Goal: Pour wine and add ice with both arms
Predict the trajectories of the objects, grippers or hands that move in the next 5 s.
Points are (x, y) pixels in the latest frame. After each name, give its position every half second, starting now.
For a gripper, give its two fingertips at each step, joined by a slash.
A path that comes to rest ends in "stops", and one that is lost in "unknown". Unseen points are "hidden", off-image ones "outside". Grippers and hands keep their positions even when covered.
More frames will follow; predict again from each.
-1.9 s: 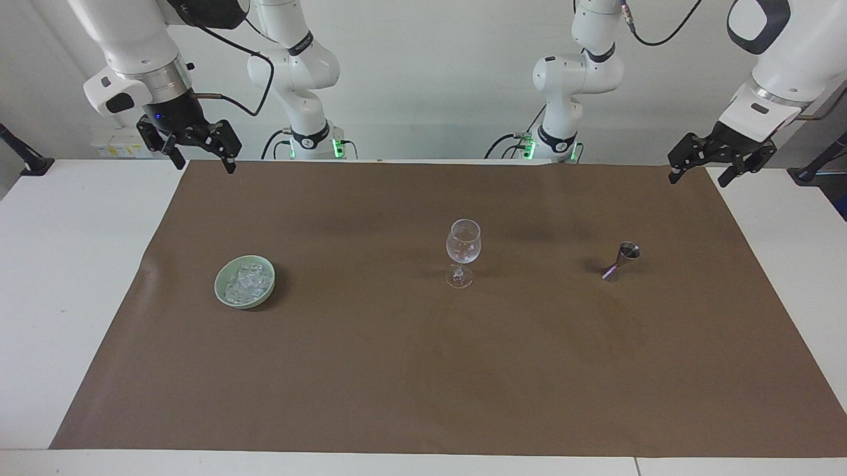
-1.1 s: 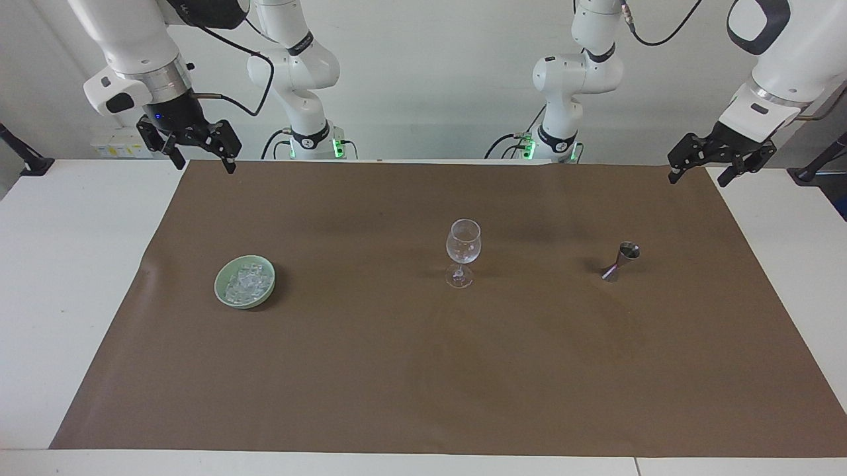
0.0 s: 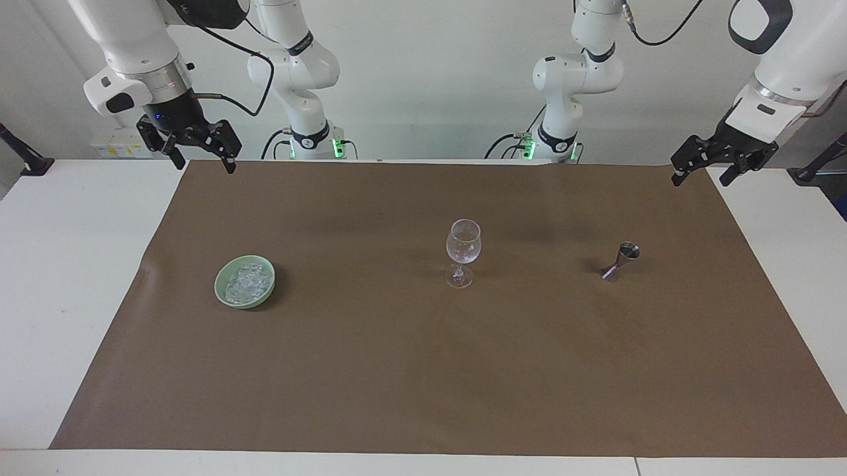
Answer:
robot's left gripper: (678, 182)/(722, 182) (682, 185)/(727, 184) (697, 187)/(740, 184) (691, 199)/(733, 195) (682, 195)/(716, 187) (696, 215)/(706, 199) (700, 248)/(687, 222) (711, 269)/(685, 239) (687, 277)/(661, 247) (662, 275)/(637, 248) (644, 272)/(619, 247)

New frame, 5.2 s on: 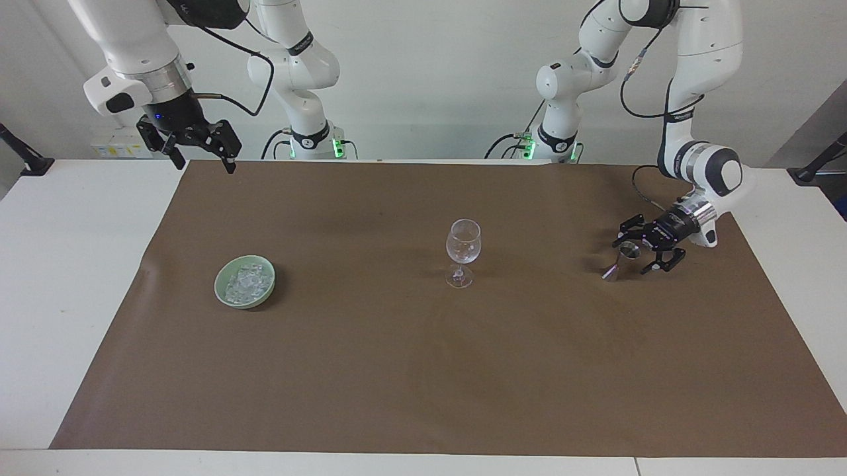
robot's left gripper: (642, 273)/(615, 248) (642, 274)/(614, 250) (635, 276)/(606, 253) (634, 279)/(605, 256) (633, 280)/(603, 257) (633, 280)/(605, 259) (620, 275)/(614, 270) (622, 275)/(615, 270) (624, 274)/(617, 269) (625, 270)/(618, 264) (631, 263)/(624, 257)

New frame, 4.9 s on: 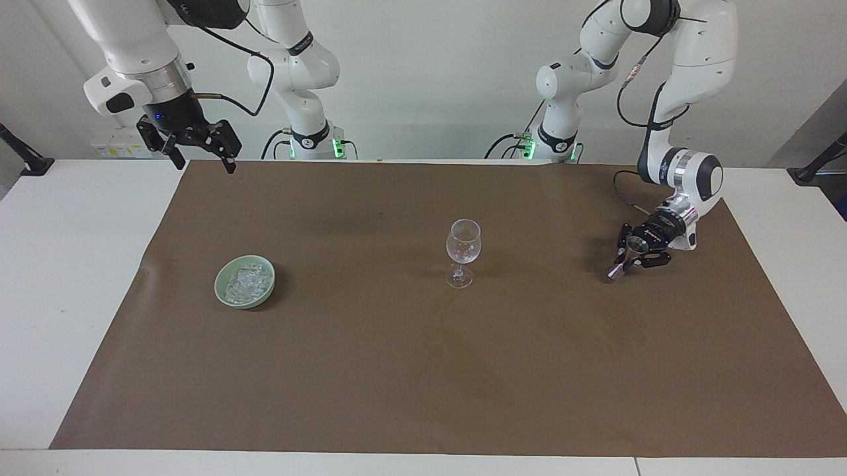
steel jigger: (627, 258) (634, 242) (615, 228) (591, 216) (562, 215) (533, 219) (498, 224) (495, 226) (494, 233) stops
robot's left gripper: (628, 266)/(621, 260) (631, 254)/(624, 248) (612, 239)/(605, 233) (587, 225)/(581, 218) (554, 226)/(549, 220) (523, 232)/(518, 225) (497, 238)/(492, 232) (493, 241)/(488, 237) (492, 244)/(488, 241) (496, 246)/(493, 244) (498, 245)/(495, 243)

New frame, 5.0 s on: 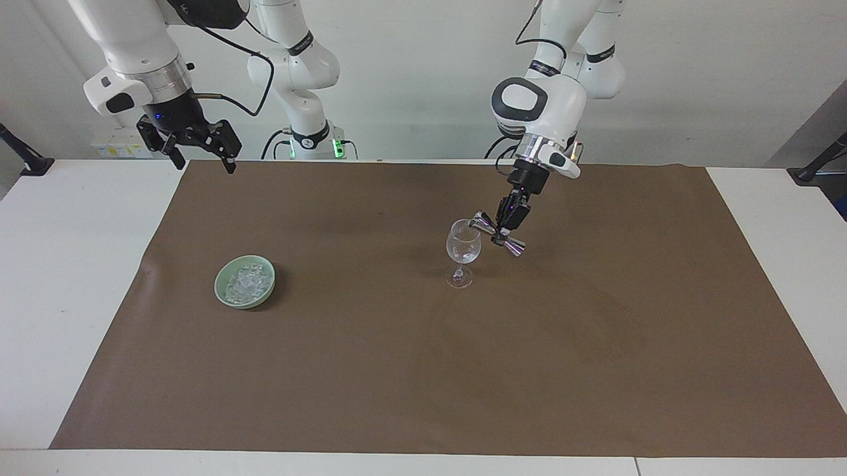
steel jigger: (498, 234) (499, 235) (499, 235) (498, 235) (494, 233) (493, 233) (493, 235) (493, 237) (503, 243) (530, 249) (577, 254)
robot's left gripper: (498, 245)/(495, 243) (501, 245)/(499, 244) (500, 246)/(499, 246) (499, 246)/(500, 246) (493, 242)/(495, 243) (492, 243)/(495, 244) (492, 244)/(496, 245) (492, 251)/(494, 251) (494, 257)/(494, 257) (518, 262)/(515, 260) (572, 267)/(565, 264)
robot's right gripper: (183, 166)/(230, 170) (183, 166)/(230, 170) (183, 166)/(230, 170) (183, 166)/(230, 170) (183, 166)/(230, 170) (183, 166)/(230, 170) (183, 166)/(230, 170) (183, 166)/(230, 170) (194, 193)/(240, 194) (208, 200)/(253, 197) (214, 238)/(257, 227)

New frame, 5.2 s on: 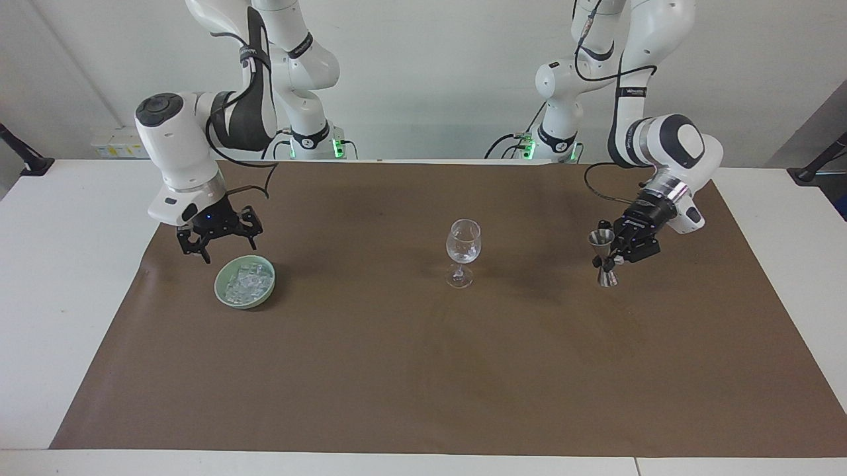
steel jigger: (603, 257) (625, 261) (631, 270) (624, 270) (616, 274) stops
clear ice cube: (246, 280) (246, 280) (246, 280) (246, 280) (246, 280) (246, 280) (242, 280) (238, 271) (248, 256) (290, 239) (357, 231)
robot's left gripper: (602, 269)/(594, 265) (640, 280)/(631, 276) (628, 283)/(620, 277) (622, 284)/(614, 279) (613, 288)/(605, 283) (610, 291)/(602, 286) (621, 295)/(600, 281) (633, 297)/(599, 276) (632, 293)/(598, 273) (647, 276)/(614, 258) (674, 261)/(651, 246)
robot's right gripper: (210, 259)/(252, 247) (219, 283)/(258, 269) (232, 284)/(257, 275) (236, 283)/(255, 276) (236, 284)/(254, 277) (238, 283)/(252, 279) (237, 284)/(246, 280) (231, 270)/(241, 268) (258, 247)/(269, 246) (301, 231)/(311, 231) (365, 231)/(376, 231)

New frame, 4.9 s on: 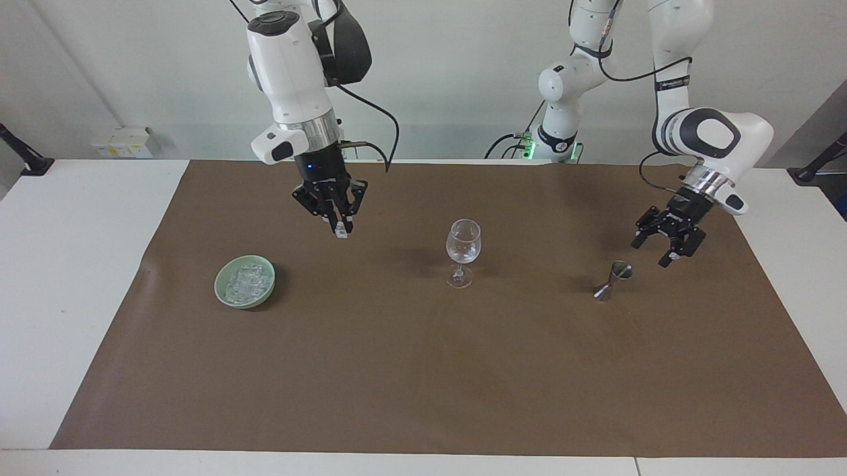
clear ice cube: (341, 231) (398, 229) (460, 224) (466, 227) (466, 227) (464, 242) (463, 251) stops
robot's left gripper: (664, 265)/(638, 249) (710, 249)/(697, 234) (766, 209)/(771, 193) (738, 191)/(773, 181) (707, 179)/(751, 174) (697, 177)/(740, 174) (681, 181)/(722, 179) stops
robot's right gripper: (343, 232)/(354, 231) (420, 230)/(429, 229) (458, 225)/(468, 224) (462, 230)/(471, 230) (462, 231)/(471, 230) (456, 231)/(477, 229) (444, 229)/(482, 226) (375, 245)/(417, 247) (292, 234)/(335, 240) (233, 215)/(278, 222) (207, 186)/(254, 191)

